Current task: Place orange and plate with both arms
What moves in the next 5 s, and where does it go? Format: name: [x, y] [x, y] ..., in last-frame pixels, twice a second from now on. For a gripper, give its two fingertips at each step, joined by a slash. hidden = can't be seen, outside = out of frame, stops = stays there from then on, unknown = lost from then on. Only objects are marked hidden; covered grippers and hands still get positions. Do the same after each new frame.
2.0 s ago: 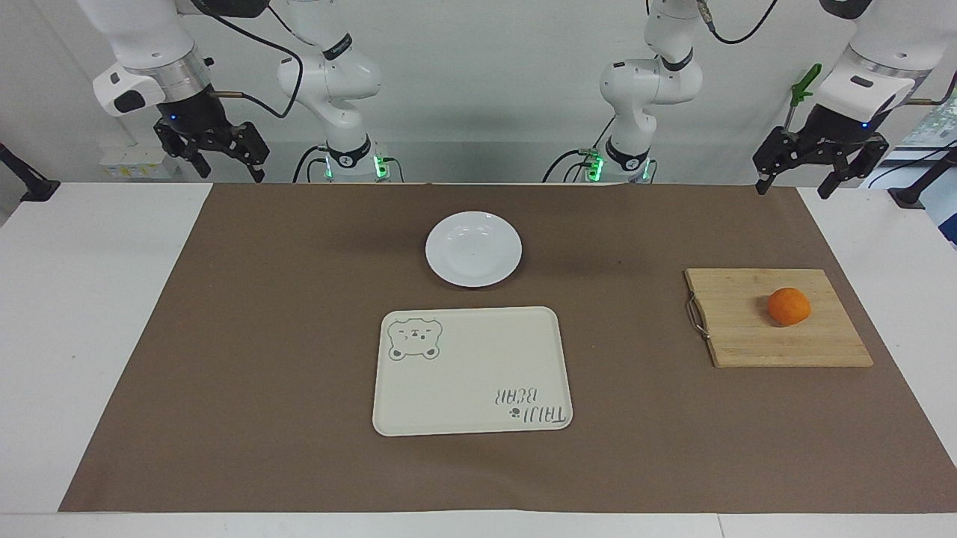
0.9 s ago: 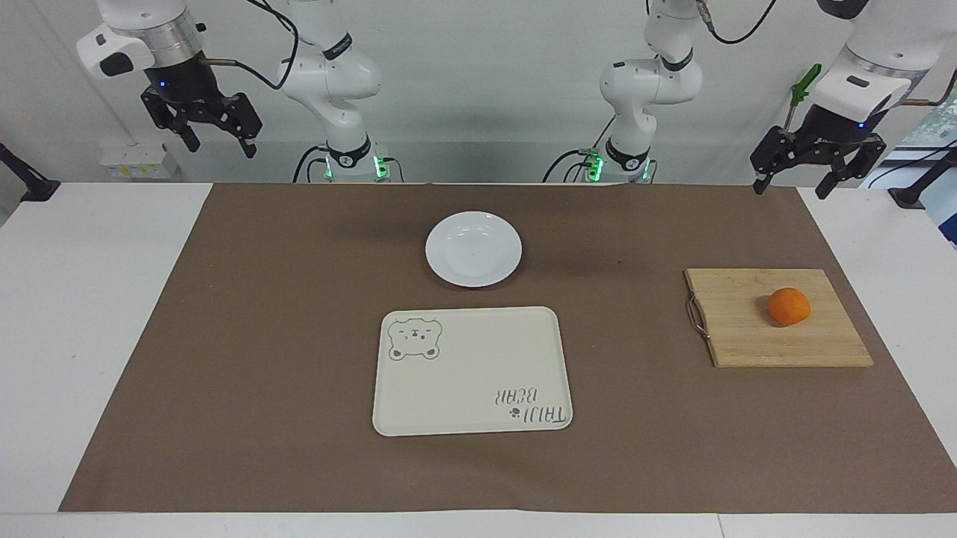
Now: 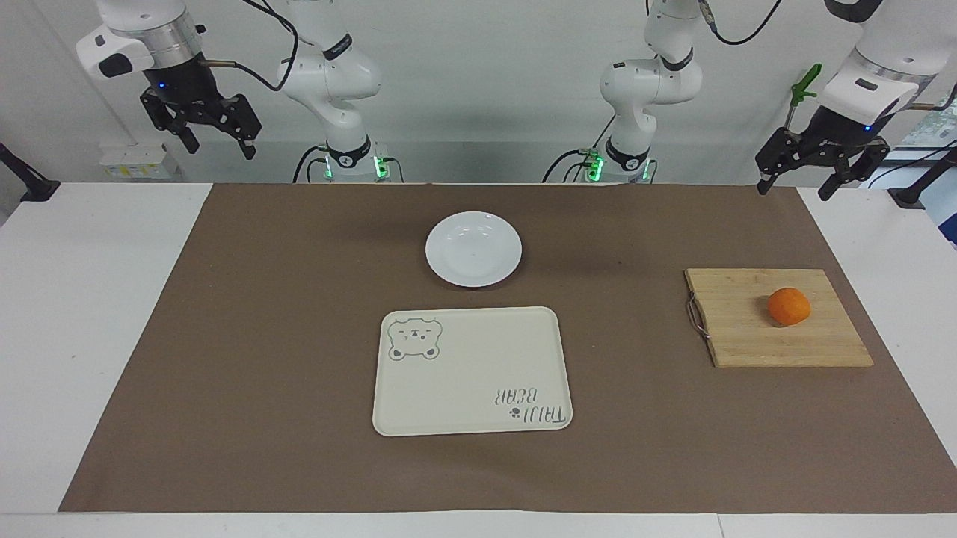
robot's left gripper: [765, 190]/[822, 195] [760, 188]/[817, 193] [759, 187]/[816, 193] [758, 185]/[815, 191] [761, 185]/[818, 190] [767, 185]/[823, 190] [767, 185]/[823, 190] [764, 183]/[820, 188] [760, 181]/[815, 186] [776, 185]/[831, 189] [814, 244]/[868, 248]

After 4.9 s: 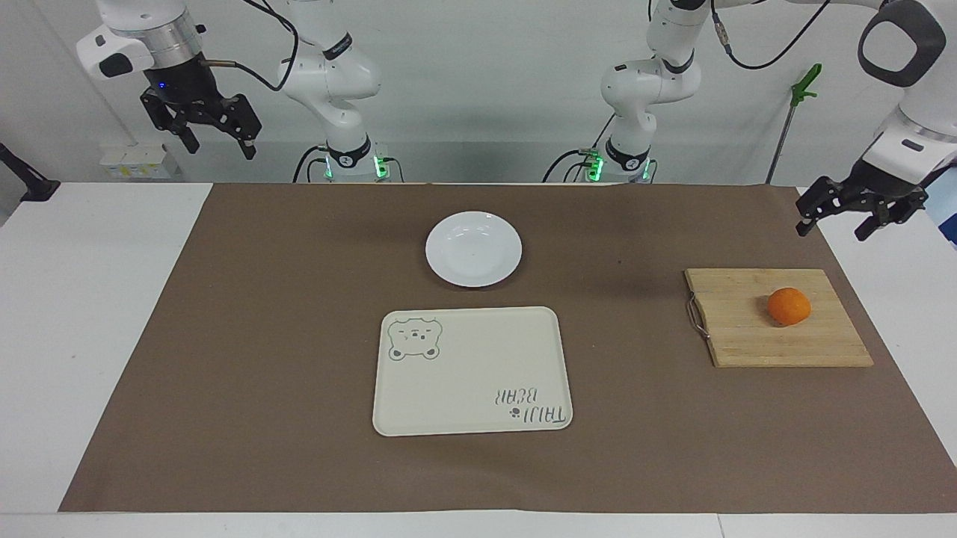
orange: [788, 306] [788, 306] [788, 306] [789, 308] [790, 308] [795, 307] [744, 306] [628, 296] [535, 260] [482, 238] [472, 244]
robot's left gripper: [804, 230]/[859, 234] [823, 278]/[876, 283] [780, 307]/[825, 313] [773, 308]/[816, 315] [771, 306]/[813, 313] [780, 307]/[818, 312] [725, 303]/[765, 316] [611, 296]/[648, 310] [507, 258]/[541, 270] [459, 233]/[489, 245] [454, 241]/[484, 254]
robot's right gripper: [196, 149]/[249, 155] [196, 149]/[249, 155] [196, 149]/[249, 155] [196, 149]/[249, 155] [196, 149]/[249, 155] [197, 149]/[250, 155] [204, 151]/[257, 154] [200, 162]/[254, 164] [213, 171]/[265, 171] [223, 177]/[275, 172] [241, 181]/[290, 173]

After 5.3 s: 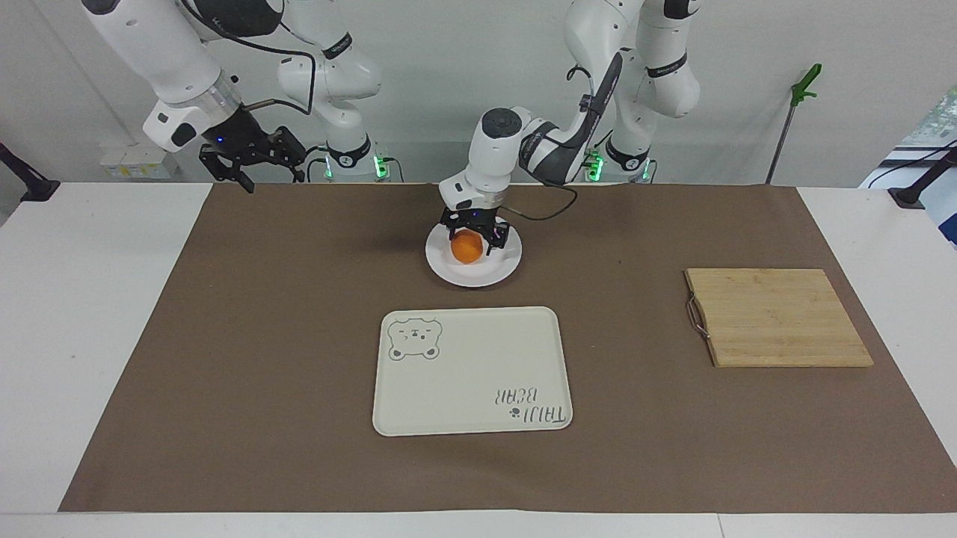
robot's left gripper: [449, 240]/[484, 254] [480, 247]/[520, 260] [577, 249]/[625, 263] [685, 221]/[741, 236] [722, 176]/[778, 191] [724, 162]/[779, 177] stops
robot's right gripper: [255, 190]/[302, 180] [295, 205]/[334, 189] [327, 226]/[359, 207] [359, 240]/[385, 222] [382, 252]/[405, 234] [399, 252]/[419, 235] [423, 258]/[443, 242] [420, 260]/[440, 244] [427, 259]/[435, 253] [437, 256]/[438, 255] [439, 259]/[440, 259]

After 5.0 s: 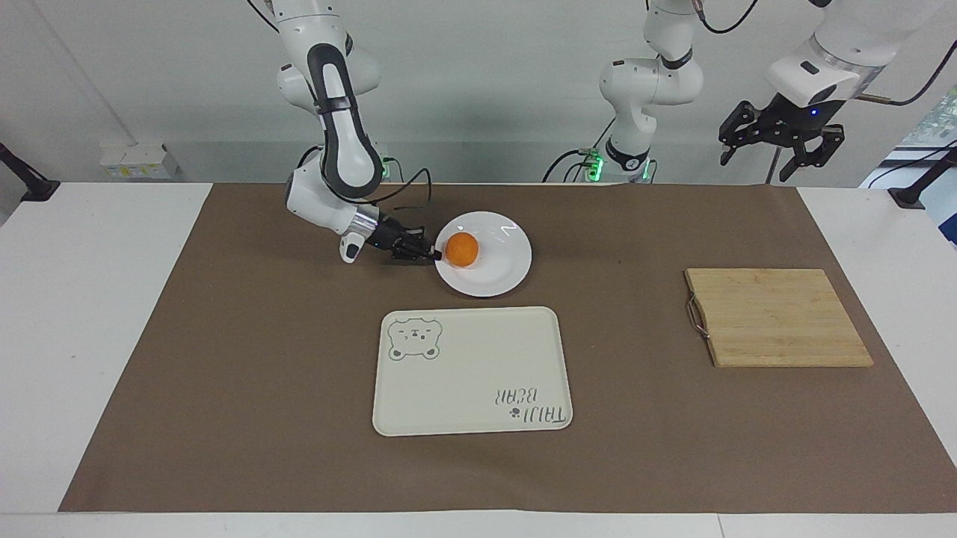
orange: [462, 250] [463, 248] [502, 255] [499, 270] [469, 306] [445, 361] [473, 376] [487, 368] [489, 382] stops
white plate: [483, 254] [480, 258] [483, 263] [479, 262] [457, 299] [445, 342] [454, 364] [463, 363] [471, 366] stops
robot's right gripper: [438, 259]/[440, 258] [436, 264]/[438, 263] [437, 265]/[438, 264] [428, 266]/[429, 265] [398, 292]/[399, 291] [390, 343]/[391, 342] [401, 360]/[402, 359] [407, 361]/[408, 360] [419, 363]/[420, 362] [414, 372]/[420, 368] [374, 385]/[405, 374]

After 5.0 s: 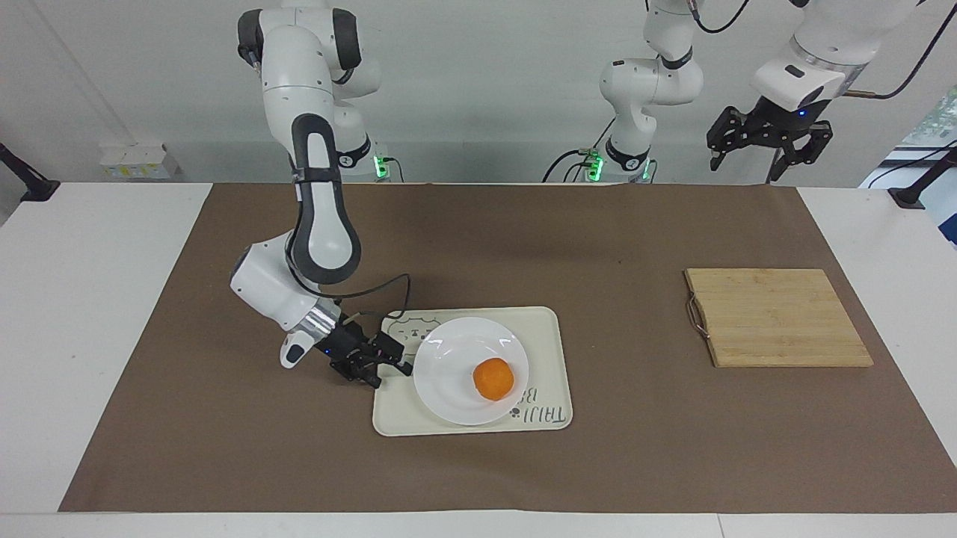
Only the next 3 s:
robot's right gripper: [380, 384]/[408, 373] [336, 381]/[377, 375] [284, 319]/[331, 317] [240, 243]/[290, 242] [218, 191]/[271, 195] [198, 170]/[251, 176] [208, 169]/[259, 174]

